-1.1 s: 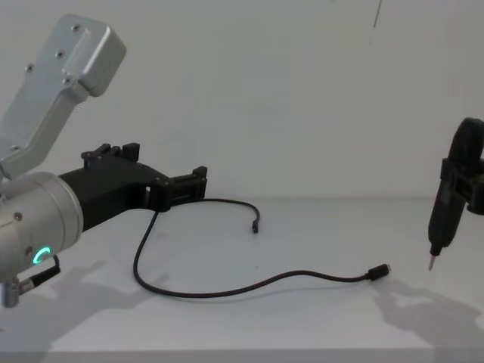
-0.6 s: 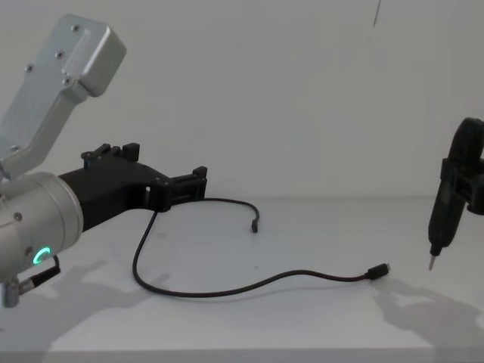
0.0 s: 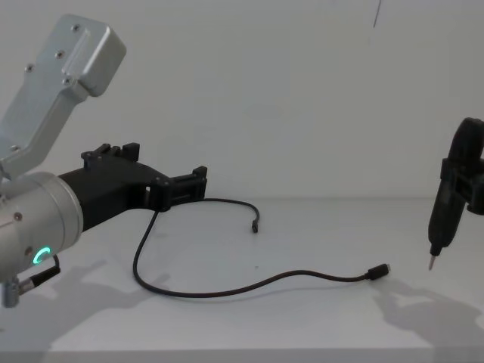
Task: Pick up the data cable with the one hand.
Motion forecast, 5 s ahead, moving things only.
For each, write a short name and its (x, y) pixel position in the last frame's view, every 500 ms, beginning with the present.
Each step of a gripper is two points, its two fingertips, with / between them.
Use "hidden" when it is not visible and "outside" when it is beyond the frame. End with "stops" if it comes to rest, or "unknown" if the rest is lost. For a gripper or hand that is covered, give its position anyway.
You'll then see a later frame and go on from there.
robot's left gripper: (141, 146)/(204, 170) (141, 146)/(204, 170) (141, 146)/(204, 170) (165, 154)/(224, 180) (220, 182)/(270, 214) (267, 213)/(309, 247) (286, 229)/(323, 261) (289, 239)/(324, 270) (299, 250)/(328, 278) (310, 261)/(324, 275) (314, 267)/(316, 270)

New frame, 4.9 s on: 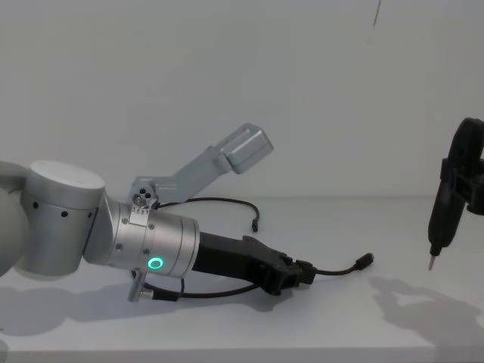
black data cable: (225, 293) (213, 283) (202, 274) (191, 268) (183, 275) stops
black voltage tester pen: (455, 187) (455, 187) (455, 187) (455, 187) (455, 187) (447, 174) (426, 141) (402, 109) (391, 110) (382, 117) (377, 125)
robot's left gripper: (314, 267)/(316, 270) (314, 256)/(317, 258) (294, 220)/(297, 222) (264, 231)/(266, 234) (258, 236)/(261, 238) (263, 231)/(266, 233) stops
robot's right gripper: (448, 161)/(468, 158) (448, 161)/(468, 158) (448, 161)/(468, 158) (448, 161)/(468, 158) (448, 161)/(468, 158) (444, 154)/(463, 152) (413, 105)/(432, 105) (394, 81)/(412, 81) (383, 82)/(401, 83) (375, 91)/(393, 93) (369, 102)/(387, 102)

